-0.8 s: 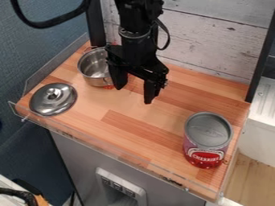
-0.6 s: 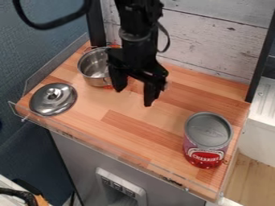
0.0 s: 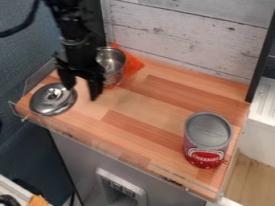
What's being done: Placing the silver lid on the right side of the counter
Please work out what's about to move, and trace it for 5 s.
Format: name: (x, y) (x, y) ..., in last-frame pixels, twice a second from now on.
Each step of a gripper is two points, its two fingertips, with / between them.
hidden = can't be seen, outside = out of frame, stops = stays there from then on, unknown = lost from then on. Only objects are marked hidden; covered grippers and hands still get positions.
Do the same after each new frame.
silver pot lid: (53, 99) (53, 99) (53, 99) (50, 97) (49, 98) (62, 72) (85, 62) (126, 75) (166, 89) (199, 99) (200, 99)
black robot gripper: (69, 88)/(94, 100) (45, 87)/(70, 96) (31, 91)/(56, 98) (38, 96)/(52, 100) (39, 96)/(49, 100) (52, 72)/(61, 75) (76, 63)/(84, 65) (117, 75)/(126, 77) (158, 87)/(167, 90) (189, 95)/(201, 100) (180, 89)/(203, 101)

